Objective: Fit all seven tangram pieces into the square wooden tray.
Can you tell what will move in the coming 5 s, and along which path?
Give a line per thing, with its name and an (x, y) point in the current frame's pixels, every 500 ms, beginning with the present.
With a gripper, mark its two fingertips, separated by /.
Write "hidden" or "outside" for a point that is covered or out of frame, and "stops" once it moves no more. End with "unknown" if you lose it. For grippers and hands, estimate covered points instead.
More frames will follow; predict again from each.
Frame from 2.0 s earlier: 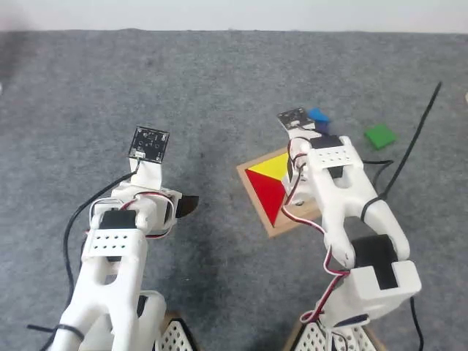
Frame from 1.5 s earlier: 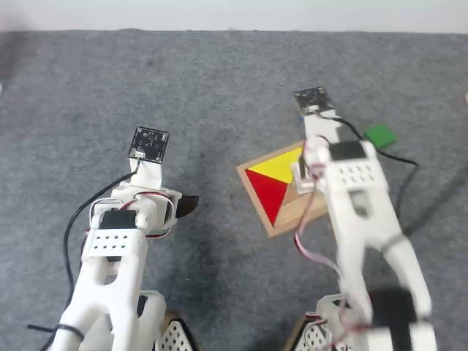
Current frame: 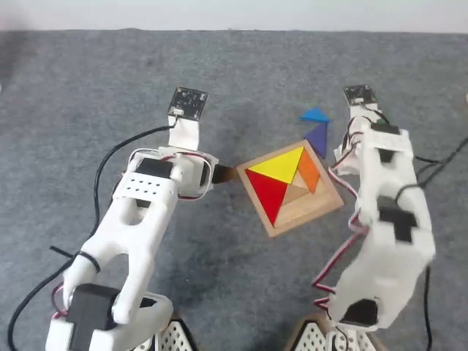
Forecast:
square wooden tray: (289, 187) (289, 187) (275, 191) (268, 193) stops
large red triangle: (268, 193) (268, 193) (253, 191) (245, 191) stops
large yellow triangle: (280, 166) (280, 166) (272, 169) (269, 170) stops
orange parallelogram: (309, 171) (309, 171) (298, 180) (293, 185) stops
small tan triangle: (294, 193) (294, 193) (277, 198) (269, 200) stops
left gripper: (237, 173)/(193, 172) (229, 170)/(185, 170) (224, 168)/(180, 169) (219, 166)/(176, 168) (214, 164)/(171, 167) stops
right gripper: (348, 159)/(355, 158) (344, 161)/(350, 159) (320, 174)/(327, 172) (313, 178)/(319, 175) (316, 174)/(323, 172) (317, 173)/(323, 172) (317, 173)/(323, 172) (316, 175)/(322, 174) (314, 178)/(321, 177) (313, 181)/(320, 179) (313, 181)/(319, 180)

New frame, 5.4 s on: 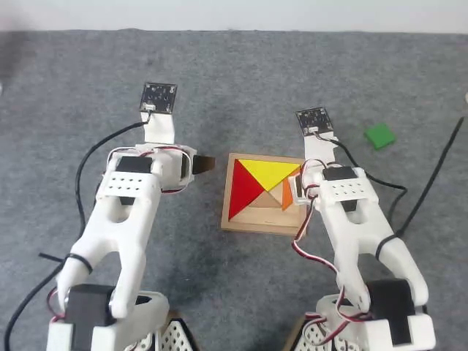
square wooden tray: (265, 194) (265, 194) (265, 194) (265, 194) (265, 194) (265, 194) (265, 194) (265, 194) (265, 194) (266, 192) (268, 185)
large yellow triangle: (268, 172) (268, 172) (268, 172) (268, 172) (268, 172) (268, 172) (268, 172) (268, 172) (268, 172) (268, 169) (265, 161)
small tan triangle: (265, 202) (265, 202) (265, 202) (265, 202) (265, 202) (265, 202) (265, 202) (265, 202) (265, 202) (265, 200) (268, 192)
right gripper: (312, 182)/(319, 181) (312, 182)/(319, 181) (312, 182)/(319, 181) (312, 182)/(319, 181) (308, 184)/(315, 182) (302, 187)/(308, 185) (295, 189)/(302, 187) (288, 194)/(294, 192) (280, 200)/(287, 197) (280, 192)/(287, 190) (287, 183)/(293, 181)

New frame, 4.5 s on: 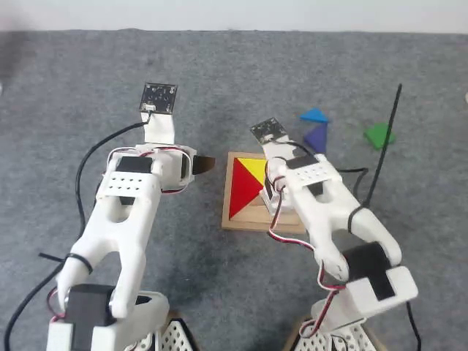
large yellow triangle: (268, 170) (266, 162) (262, 162) (256, 165) stops
small tan triangle: (265, 200) (268, 193) hidden hidden (257, 196) hidden hidden hidden (254, 201) stops
right gripper: (280, 193)/(287, 190) (286, 184)/(293, 181) (276, 191)/(283, 188) (269, 194)/(276, 191) (268, 186)/(275, 183) (260, 185)/(267, 183) (250, 189)/(257, 186) (253, 191)/(260, 188) (266, 194)/(273, 190) (273, 191)/(279, 189) (279, 189)/(286, 186)

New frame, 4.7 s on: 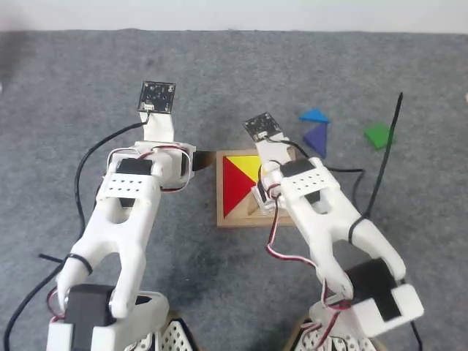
small tan triangle: (254, 201) (257, 199) (260, 197) (259, 197) (259, 197) (261, 195) hidden (268, 187) stops
right gripper: (273, 189)/(280, 186) (283, 189)/(289, 186) (292, 188)/(298, 186) (287, 179)/(294, 177) (282, 176)/(289, 174) (270, 187)/(277, 184) (271, 182)/(278, 179) (284, 173)/(291, 171) (285, 169)/(292, 167) (284, 165)/(291, 163) (299, 152)/(306, 151)

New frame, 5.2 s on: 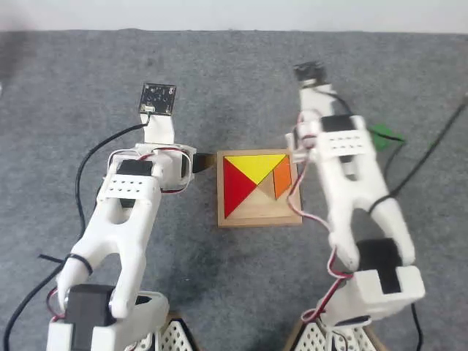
green square: (380, 136) hidden hidden hidden hidden hidden hidden (261, 204) stops
right gripper: (309, 145)/(317, 143) (363, 137)/(381, 124) (364, 143)/(384, 125) (366, 149)/(386, 127) (334, 170)/(354, 147) (294, 193)/(313, 172) (254, 217)/(273, 197) (251, 215)/(270, 195) (251, 208)/(269, 187) (254, 204)/(269, 187) (263, 194)/(272, 184)

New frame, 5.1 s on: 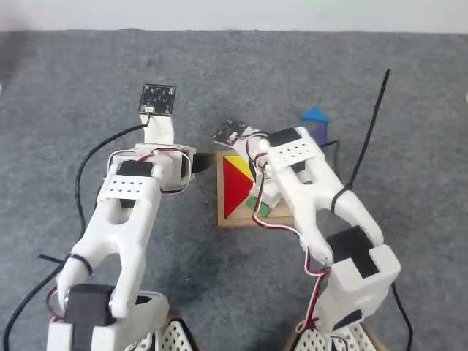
right gripper: (265, 192)/(273, 184) (280, 181)/(286, 175) (276, 185)/(282, 179) (269, 186)/(274, 180) (266, 189)/(272, 183) (303, 148)/(312, 140) (307, 127)/(323, 121) (302, 128)/(321, 121) (304, 133)/(322, 127) (308, 126)/(321, 118) (289, 154)/(297, 141)

